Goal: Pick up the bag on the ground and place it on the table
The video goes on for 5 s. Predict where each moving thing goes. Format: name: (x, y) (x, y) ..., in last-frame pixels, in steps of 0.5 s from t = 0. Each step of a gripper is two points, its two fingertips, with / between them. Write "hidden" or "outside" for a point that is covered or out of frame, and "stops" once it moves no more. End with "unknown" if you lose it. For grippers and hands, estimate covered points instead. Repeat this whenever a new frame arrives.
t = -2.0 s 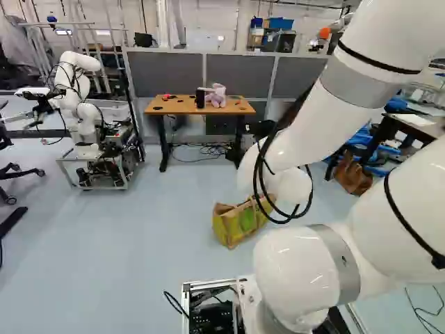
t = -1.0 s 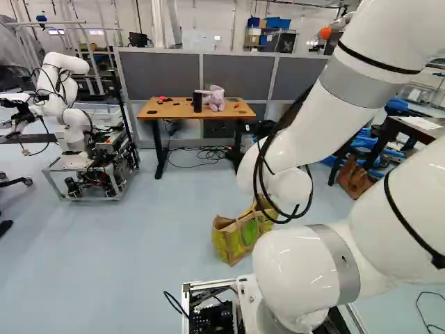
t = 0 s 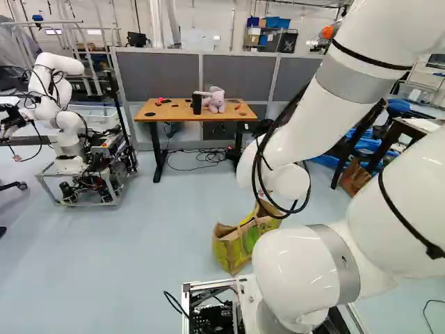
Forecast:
robot's right gripper: (230, 150)/(260, 149) (231, 151)/(259, 151) (232, 155)/(259, 156) (231, 163)/(257, 165) (228, 173)/(254, 176) (227, 183)/(252, 186) (228, 192)/(253, 197) (229, 197)/(253, 202) (229, 201)/(252, 208) (229, 204)/(250, 215) (230, 206)/(248, 221)

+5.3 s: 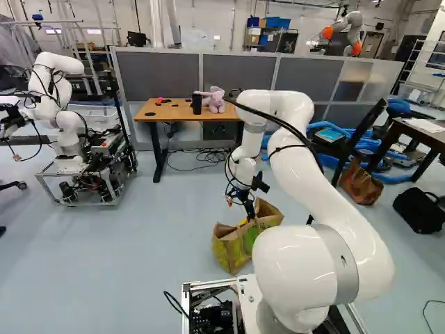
yellow and green tote bag: (246, 236) (246, 236) (246, 236) (246, 236) (246, 236) (246, 236) (245, 236) (244, 235) (243, 235) (243, 230) (243, 226)
robot's right gripper: (231, 208)/(246, 224) (230, 213)/(245, 228) (230, 217)/(245, 232) (229, 220)/(244, 236) (229, 224)/(243, 240) (229, 228)/(243, 243) (229, 231)/(242, 246) (233, 239)/(236, 242) (235, 238)/(235, 238) (235, 234)/(236, 235) (236, 231)/(236, 231)

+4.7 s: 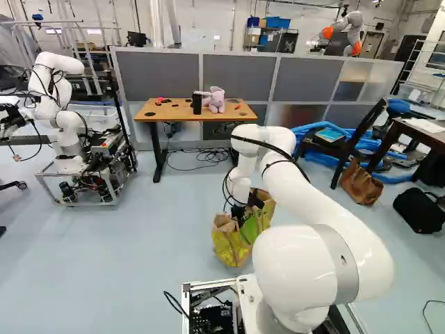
yellow and green tote bag: (243, 228) (243, 225) (243, 221) (244, 217) (245, 213) (246, 209) (247, 205) (248, 200) (249, 195) (249, 190) (247, 185)
robot's right gripper: (235, 233)/(236, 233) (236, 229)/(236, 230) (236, 226)/(237, 226) (237, 222)/(237, 222) (238, 218)/(238, 218) (238, 213)/(239, 214) (239, 209)/(239, 210) (239, 204)/(240, 205) (240, 200)/(241, 200) (241, 195)/(242, 195) (242, 189)/(243, 190)

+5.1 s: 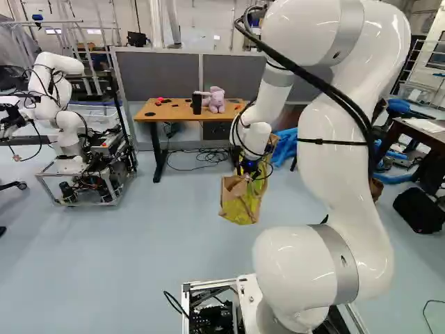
yellow and green tote bag: (247, 184) (244, 179) (244, 173) (244, 167) (243, 161) (243, 154) (243, 148) (244, 142) (244, 135) (245, 130) (246, 124)
robot's right gripper: (242, 188)/(243, 189) (243, 183)/(244, 183) (243, 176)/(244, 177) (243, 170)/(244, 171) (242, 165)/(243, 165) (242, 159)/(243, 159) (242, 153)/(243, 153) (242, 148)/(243, 148) (243, 142)/(244, 142) (245, 136)/(246, 136) (247, 130)/(248, 130)

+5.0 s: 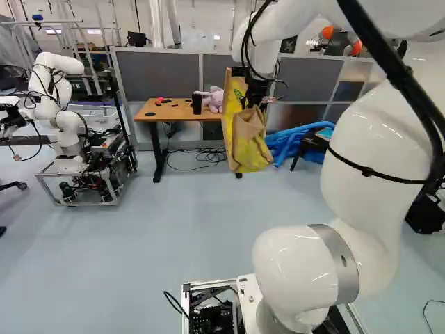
yellow and green tote bag: (246, 124) (248, 117) (250, 111) (252, 105) (255, 99) stops
robot's right gripper: (247, 130)/(248, 130) (250, 124)/(251, 124) (253, 117)/(254, 117) (256, 110)/(257, 109) (260, 102)/(262, 102) stops

